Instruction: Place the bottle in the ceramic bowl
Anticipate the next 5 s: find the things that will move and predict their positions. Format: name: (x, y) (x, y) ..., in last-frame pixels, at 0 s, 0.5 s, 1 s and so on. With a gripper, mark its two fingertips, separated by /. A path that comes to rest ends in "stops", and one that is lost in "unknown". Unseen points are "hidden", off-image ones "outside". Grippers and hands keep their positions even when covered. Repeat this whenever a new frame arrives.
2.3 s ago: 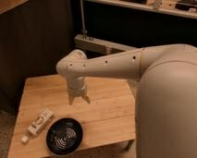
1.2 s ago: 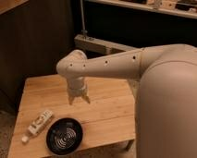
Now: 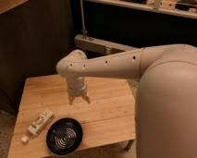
robot's right gripper: (70, 103)/(89, 101) (66, 98)/(85, 98) (65, 91)/(82, 98) (64, 91)/(81, 99) (61, 95)/(78, 103) (55, 97)/(73, 105) (48, 100)/(66, 106) (44, 103)/(62, 108) (42, 106)/(59, 110) (42, 109)/(59, 113) (41, 111)/(58, 115)

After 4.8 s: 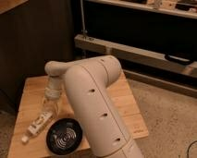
clear plastic bottle with white label: (38, 125) (38, 125) (38, 125) (38, 125) (38, 125) (38, 125) (37, 126) (38, 127) (39, 126) (44, 120) (50, 114)
robot's right gripper: (42, 111)/(58, 115) (40, 112)/(57, 116) (37, 113)/(54, 118) (35, 116)/(52, 119) (34, 117)/(52, 120) (34, 118)/(51, 121) (35, 120)/(49, 122) (41, 120)/(43, 121) (42, 120)/(43, 121) (39, 116)/(40, 116) (49, 107)/(51, 107)

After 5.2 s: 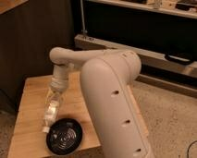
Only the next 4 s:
clear plastic bottle with white label: (52, 112) (62, 120) (62, 128) (61, 133) (61, 133) (61, 133) (61, 133) (62, 133) (63, 133)
robot's right gripper: (55, 106)/(57, 106) (67, 111)/(68, 111) (66, 119)/(67, 119) (60, 125)/(67, 124) (61, 125)/(68, 124) (62, 124)/(67, 124) (61, 125)/(68, 124) (53, 125)/(75, 123) (52, 125)/(76, 122)

